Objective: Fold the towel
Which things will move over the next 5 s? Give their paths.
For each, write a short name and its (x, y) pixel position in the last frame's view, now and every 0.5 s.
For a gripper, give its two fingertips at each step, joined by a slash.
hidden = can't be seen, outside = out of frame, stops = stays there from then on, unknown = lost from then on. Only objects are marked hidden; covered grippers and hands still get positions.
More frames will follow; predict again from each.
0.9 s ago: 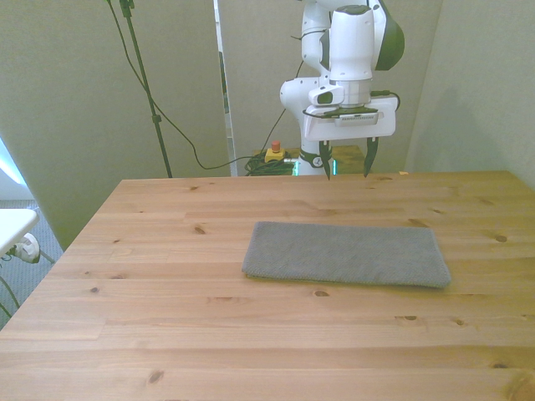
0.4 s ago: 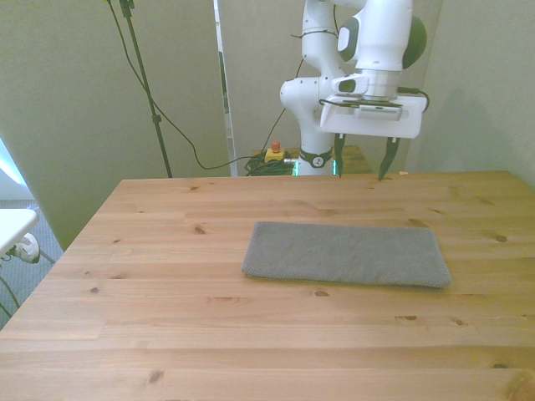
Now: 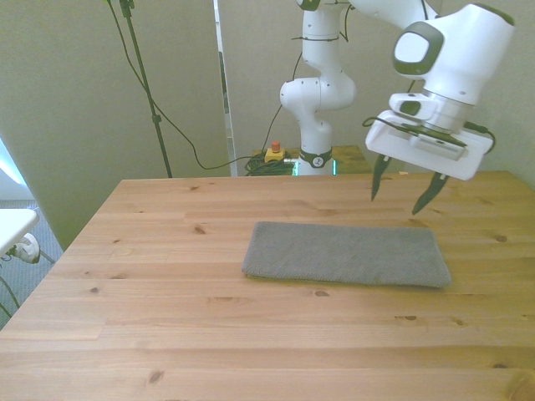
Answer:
gray towel: (345, 254) (345, 254) (345, 254) (345, 254) (345, 254) (348, 254) (349, 250) (341, 242) (324, 237) (310, 240) (303, 240)
gripper: (373, 197)/(411, 210) (426, 220)/(462, 236) (429, 238)/(459, 257) (401, 233)/(426, 256) (398, 240)/(415, 256) (409, 250)/(421, 260) (419, 231)/(420, 232) (384, 197)/(385, 197) (339, 195)/(339, 195) (299, 211)/(299, 211) (291, 212)/(292, 213)

